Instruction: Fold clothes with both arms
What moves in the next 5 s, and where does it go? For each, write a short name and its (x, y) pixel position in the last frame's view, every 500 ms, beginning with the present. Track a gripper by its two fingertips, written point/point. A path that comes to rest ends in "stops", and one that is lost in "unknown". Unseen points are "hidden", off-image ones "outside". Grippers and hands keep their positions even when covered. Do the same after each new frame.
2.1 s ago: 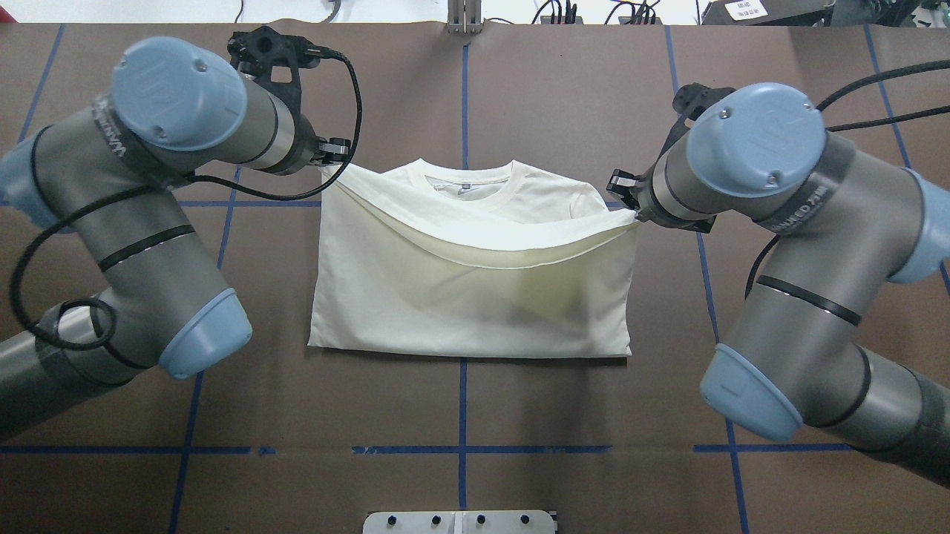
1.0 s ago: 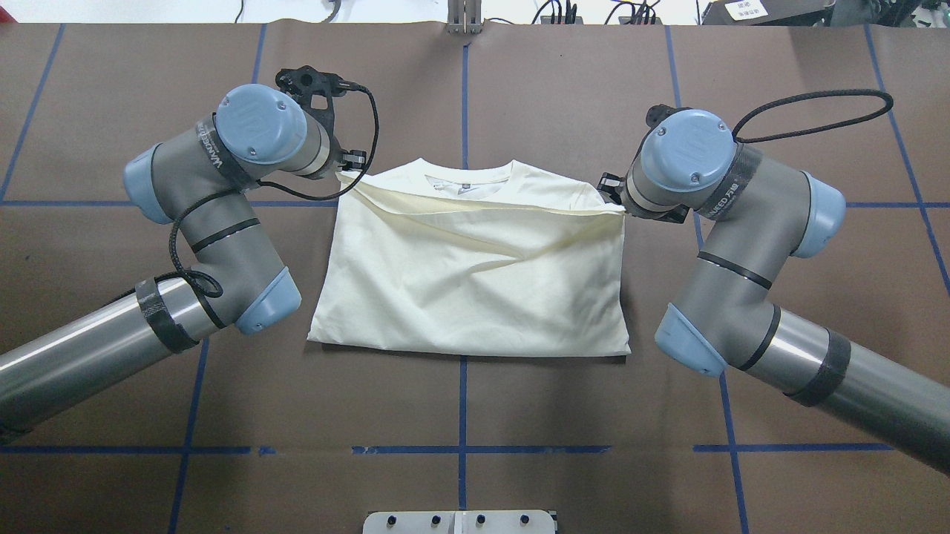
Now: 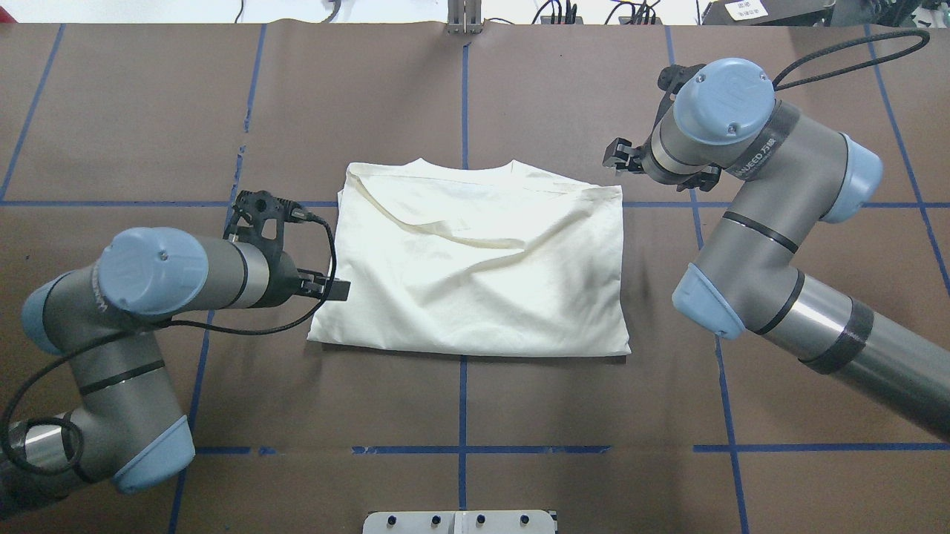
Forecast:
white T-shirt: (471, 263) (471, 263) (471, 263) (471, 261) (449, 251) (423, 223) (401, 195) (393, 187) stops
robot's left gripper: (294, 271)/(344, 284) (298, 322)/(337, 331) (307, 333)/(338, 340) (323, 337)/(325, 337) (280, 263)/(282, 264) (288, 142)/(290, 143) (287, 65)/(296, 69) (259, 64)/(302, 82) (251, 68)/(298, 87) (245, 72)/(292, 91) (244, 75)/(291, 94)
robot's right gripper: (621, 171)/(676, 184) (619, 170)/(674, 183) (619, 170)/(674, 183) (618, 169)/(674, 183) (619, 170)/(674, 183) (617, 167)/(673, 182) (608, 167)/(665, 182) (537, 192)/(590, 207) (476, 240)/(509, 251) (471, 253)/(494, 258) (472, 257)/(493, 261)

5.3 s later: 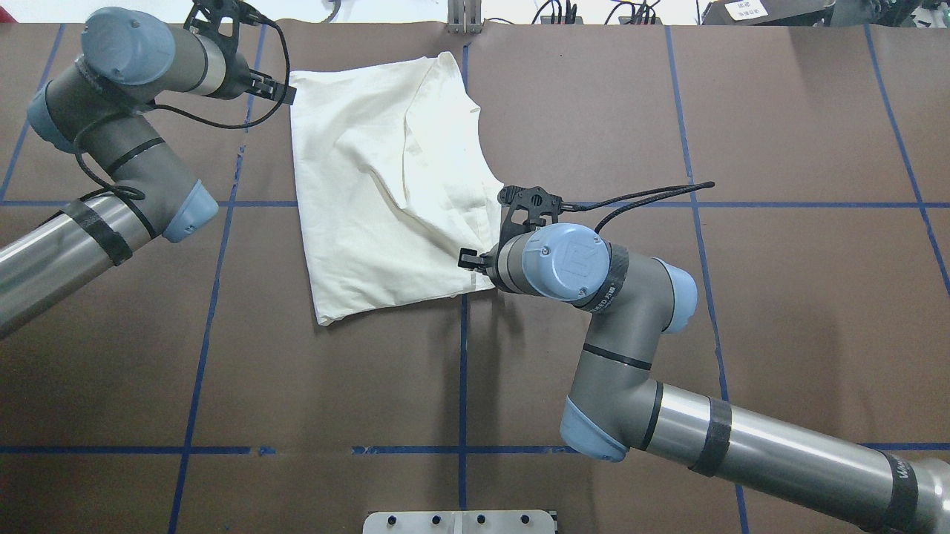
robot's left gripper: (245, 76)/(292, 95) (243, 78)/(290, 98) (243, 79)/(290, 98) (244, 80)/(290, 99) (245, 80)/(291, 99) (260, 86)/(307, 103) (272, 101)/(319, 116) stops
robot's right gripper: (478, 264)/(499, 268) (480, 268)/(497, 272) (487, 266)/(487, 266) (502, 278)/(502, 278) (494, 289)/(505, 293) (498, 238)/(545, 256) (492, 238)/(538, 256) (479, 248)/(520, 263) (477, 253)/(513, 266) (479, 257)/(509, 268) (489, 260)/(490, 261)

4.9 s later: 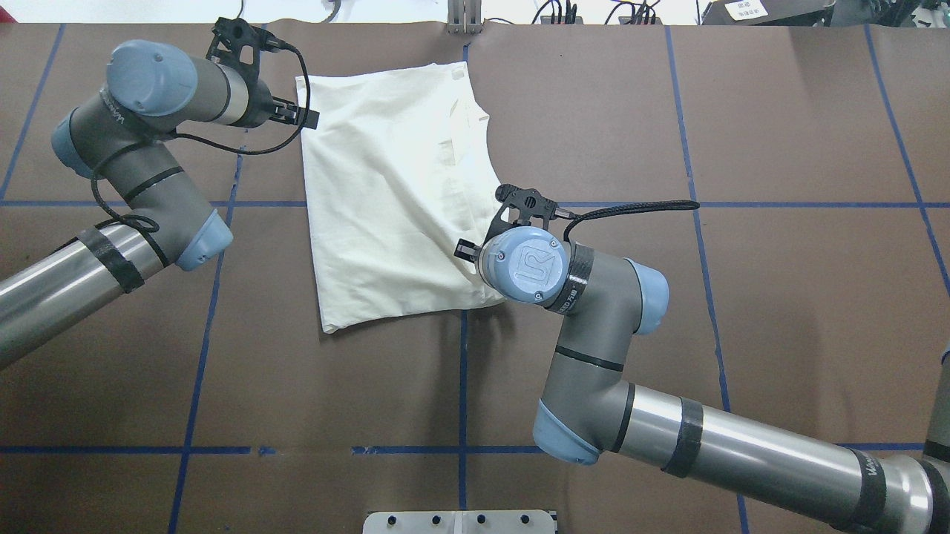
white T-shirt: (401, 197) (401, 197) (401, 197) (401, 197) (401, 197) (401, 197) (401, 197) (401, 197) (401, 197) (405, 196) (451, 220)
robot's left gripper: (268, 106)/(315, 121) (273, 105)/(319, 120) (277, 165)/(323, 172) (294, 254)/(336, 250) (326, 300)/(355, 293) (321, 308)/(350, 301) (314, 319)/(342, 312) (320, 324)/(346, 318) (329, 323)/(344, 319) (340, 320)/(340, 320) (360, 316)/(360, 316)
robot's right gripper: (488, 260)/(492, 262) (486, 256)/(488, 257) (487, 248)/(489, 249) (489, 247)/(490, 247) (489, 245)/(491, 246) (490, 245)/(491, 246) (492, 246)/(494, 247) (493, 246)/(495, 247) (494, 246)/(495, 247) (496, 246)/(498, 247) (548, 282)/(550, 283)

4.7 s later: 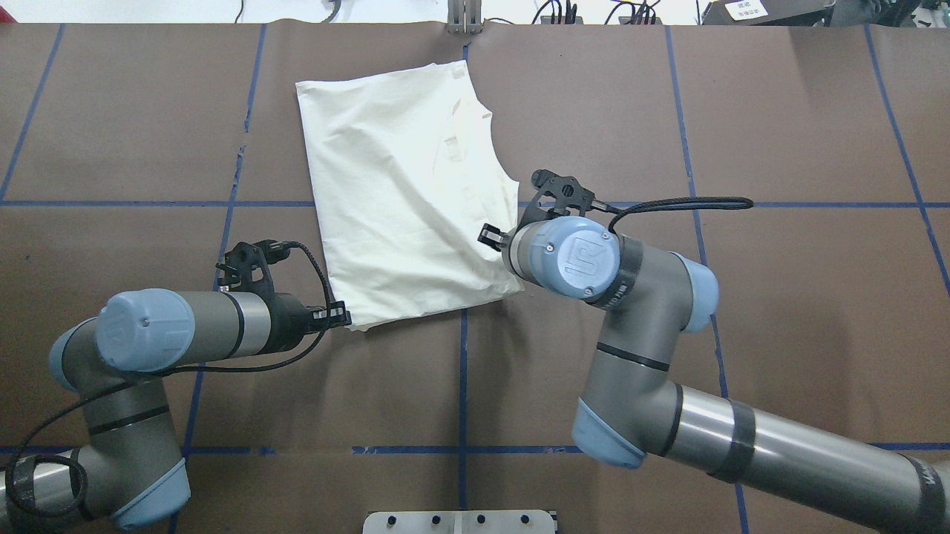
white T-shirt: (408, 196) (473, 240) (484, 288) (486, 268) (485, 246) (489, 237) (489, 232) (490, 228) stops
robot's left gripper: (348, 318)/(349, 318) (362, 323)/(363, 322) (382, 363)/(383, 362) (394, 309)/(395, 309) (404, 221)/(404, 221) (415, 187)/(416, 187) (407, 179)/(408, 179) (402, 177)/(403, 177) (387, 165)/(412, 164) (357, 152)/(409, 156) (352, 153)/(403, 158)
robot's right gripper: (510, 250)/(511, 251) (572, 320)/(574, 321) (583, 352)/(585, 353) (574, 297)/(576, 298) (569, 227)/(571, 228) (562, 203)/(563, 204) (558, 196)/(560, 197) (565, 192)/(566, 193) (561, 170)/(589, 184) (526, 171)/(577, 192) (488, 213)/(542, 221)

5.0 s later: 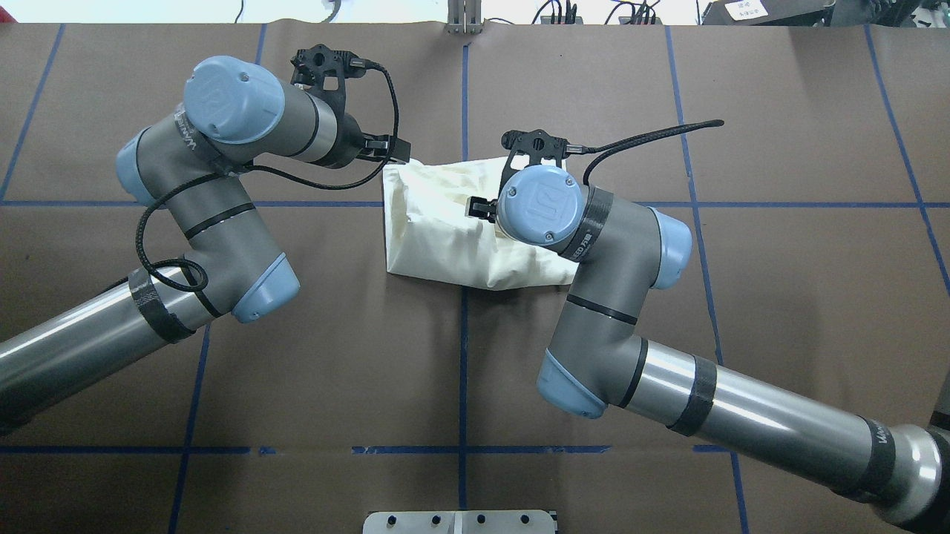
robot's left gripper: (352, 153)/(403, 158) (348, 157)/(399, 162) (345, 158)/(396, 163) (345, 161)/(395, 166) (364, 194)/(405, 212) (387, 213)/(414, 251) (389, 223)/(411, 263) (403, 246)/(420, 279) (412, 268)/(422, 290) (415, 293)/(415, 294) (405, 281)/(412, 303)
robot's right gripper: (488, 212)/(542, 221) (496, 227)/(549, 227) (504, 202)/(555, 203) (529, 133)/(580, 139) (527, 92)/(579, 103) stops

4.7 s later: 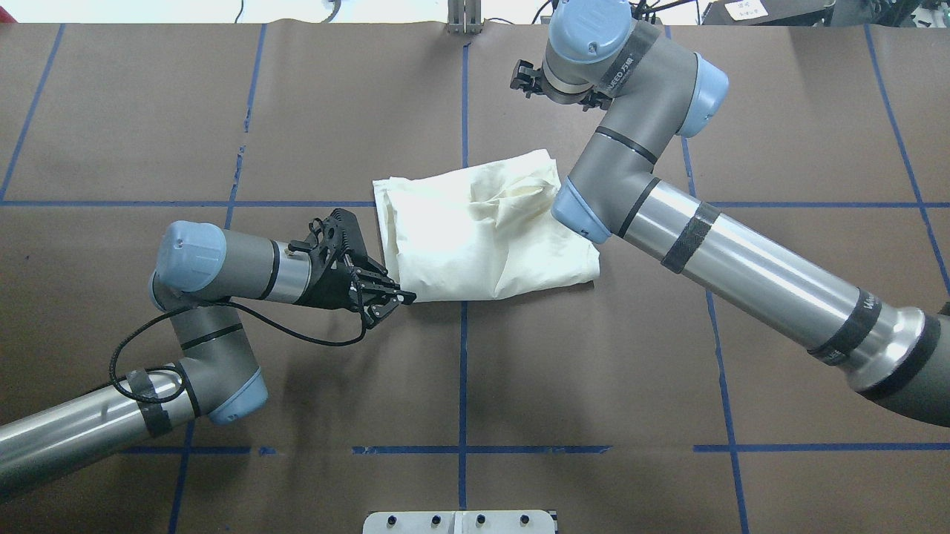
robot's left gripper: (414, 296)/(415, 298) (388, 264)/(402, 298) (387, 267)/(411, 288) (412, 274)/(444, 276) (426, 281)/(460, 272) (420, 267)/(453, 250) (417, 278)/(450, 261) (418, 293)/(451, 277) (417, 293)/(451, 278) (399, 251)/(435, 236) (289, 154)/(331, 153)
robot's right gripper: (531, 93)/(583, 105) (531, 93)/(583, 105) (529, 91)/(581, 103) (530, 92)/(582, 104) (530, 92)/(582, 104) (531, 92)/(582, 104) (531, 92)/(583, 104) (532, 92)/(584, 104) (530, 93)/(582, 104) (555, 89)/(608, 99) (685, 77)/(740, 79)

